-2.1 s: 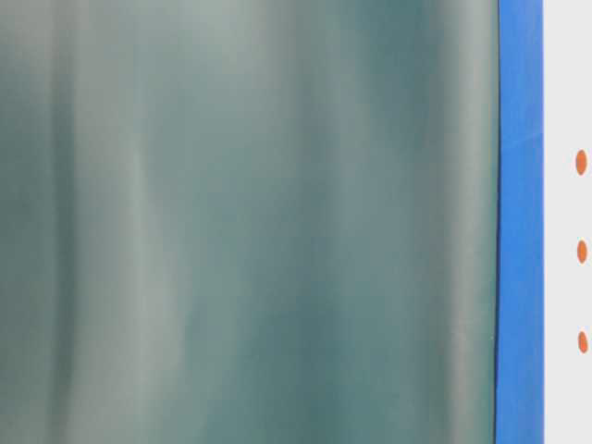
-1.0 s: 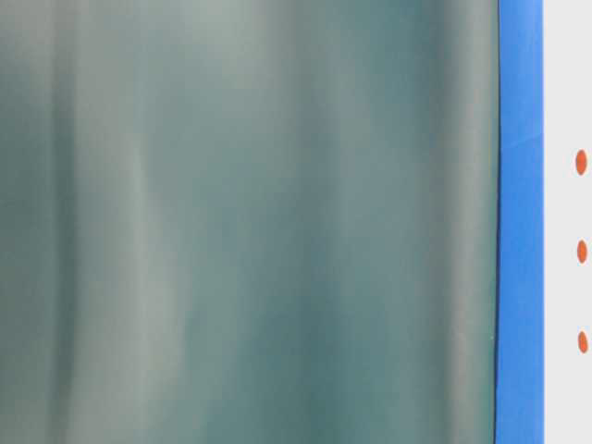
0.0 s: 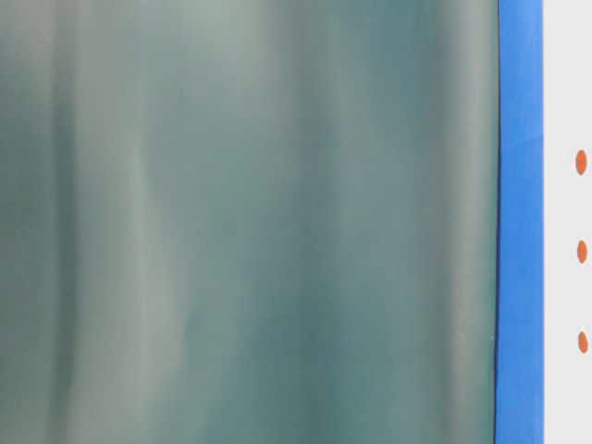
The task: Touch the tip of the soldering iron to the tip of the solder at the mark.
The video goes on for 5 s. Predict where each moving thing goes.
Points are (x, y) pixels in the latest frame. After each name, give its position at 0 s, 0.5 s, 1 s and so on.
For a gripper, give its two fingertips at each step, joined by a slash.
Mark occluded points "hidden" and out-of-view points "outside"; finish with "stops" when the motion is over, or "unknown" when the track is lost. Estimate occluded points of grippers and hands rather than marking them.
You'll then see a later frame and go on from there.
red-handled soldering iron: hidden hidden hidden hidden hidden (558, 32) (490, 85) (488, 87) (488, 90) (488, 101) (500, 128)
yellow solder wire: hidden hidden hidden hidden hidden hidden (515, 368) (533, 387) (571, 398) (589, 401) (589, 401)
right gripper: outside outside outside outside outside outside (507, 33)/(499, 36) (505, 36)/(498, 38) (506, 40)/(499, 42) (506, 57)/(499, 60) (517, 92)/(508, 95)

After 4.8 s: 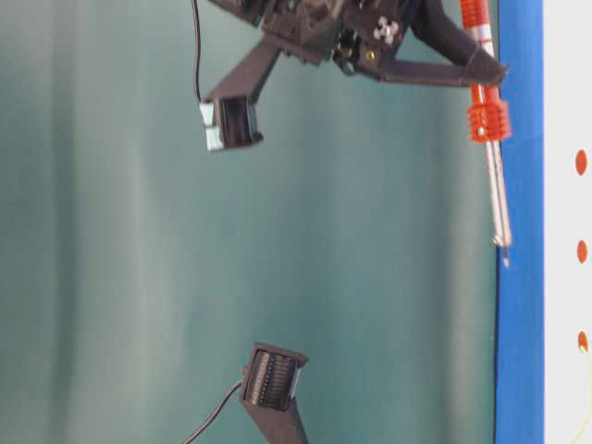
red-handled soldering iron: (488, 111) (519, 156) (540, 185) (544, 187) (544, 187) (544, 187) (544, 187) (544, 187) (544, 187) (544, 187) (485, 115)
yellow solder wire: (589, 401) (589, 401) (589, 401) (590, 402) (590, 403) (590, 402) (590, 401) (589, 403) (576, 410) (532, 416) (530, 416)
right gripper: (506, 74)/(498, 77) (536, 123)/(527, 126) (557, 153)/(547, 156) (561, 154)/(551, 157) (561, 154)/(551, 157) (561, 154)/(551, 157) (561, 154)/(551, 157) (561, 154)/(551, 157) (561, 154)/(551, 157) (561, 154)/(551, 157) (500, 78)/(492, 82)

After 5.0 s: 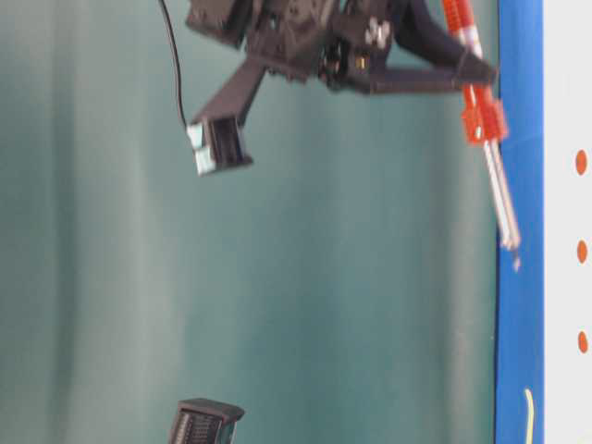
red-handled soldering iron: (482, 111) (490, 91) (490, 91) (498, 86) (504, 84) (530, 93) (534, 97) (537, 101) stops
yellow solder wire: (530, 416) (525, 412) (521, 379) (550, 340) (558, 350) (557, 351) (554, 349) (551, 348) stops
left gripper: outside outside (538, 382)/(534, 372) (560, 360)/(555, 349) (566, 373)/(561, 361) (566, 374)/(561, 362) (563, 373)/(558, 361) (560, 372)/(555, 360) stops
right gripper: (497, 74)/(488, 78) (500, 37)/(493, 41) (500, 37)/(493, 41) (509, 32)/(501, 36) (514, 31)/(507, 35) (542, 44)/(534, 48) (546, 50)/(538, 54) (551, 56)/(542, 60) stops

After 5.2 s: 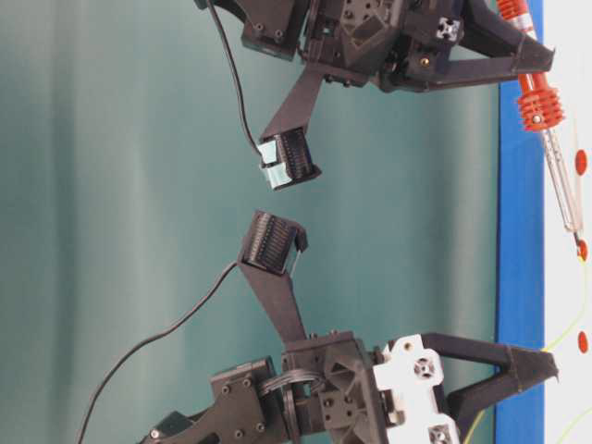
red-handled soldering iron: (539, 104) (539, 104) (538, 104) (524, 96) (481, 58) (486, 52) (500, 55) (514, 57) (524, 54) (532, 53) (544, 57)
yellow solder wire: (549, 347) (505, 355) (470, 363) (468, 368) (467, 366) (451, 331) (491, 307) (523, 294) (523, 291) stops
left gripper: (558, 371)/(553, 359) (507, 385)/(502, 374) (462, 403)/(457, 393) (445, 433)/(439, 422) (444, 430)/(439, 419) (459, 357)/(454, 346) (523, 306)/(518, 295) (567, 280)/(561, 269) (566, 277)/(560, 265) stops

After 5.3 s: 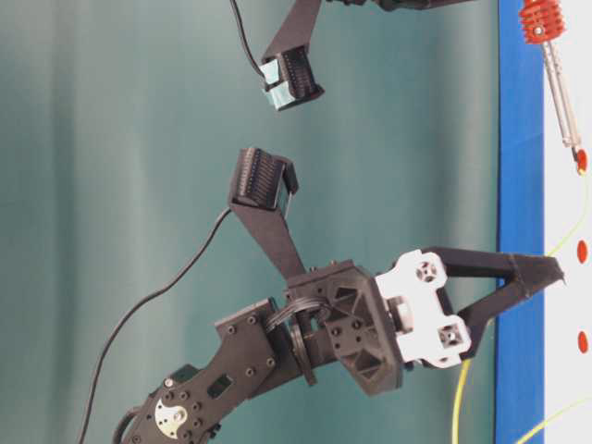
red-handled soldering iron: (551, 59) (553, 59) (552, 59) (552, 59) (552, 58) (552, 58) (552, 58) (552, 58) (549, 59) (512, 56) (473, 46)
yellow solder wire: (522, 289) (519, 281) (521, 283) (521, 283) (521, 283) (522, 282) (522, 282) (499, 292) (428, 343) (469, 351) (467, 373)
left gripper: (563, 275)/(558, 263) (561, 267)/(556, 256) (563, 270)/(559, 258) (563, 270)/(559, 258) (563, 270)/(559, 258) (564, 268)/(560, 256) (566, 268)/(560, 256) (543, 279)/(538, 267) (434, 370)/(429, 359) (446, 416)/(440, 405) (450, 441)/(443, 432)

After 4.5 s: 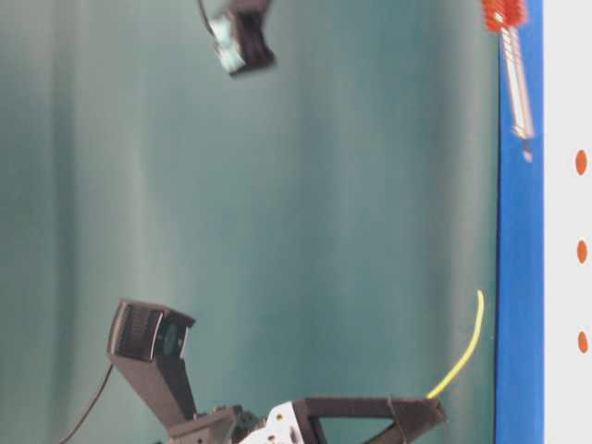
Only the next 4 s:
red-handled soldering iron: (512, 55) (473, 46) (436, 69) hidden hidden hidden hidden hidden hidden
yellow solder wire: (469, 352) (467, 374) hidden hidden hidden hidden hidden hidden hidden
left gripper: (446, 416)/(440, 405) (450, 441)/(443, 432) outside outside outside outside outside outside outside

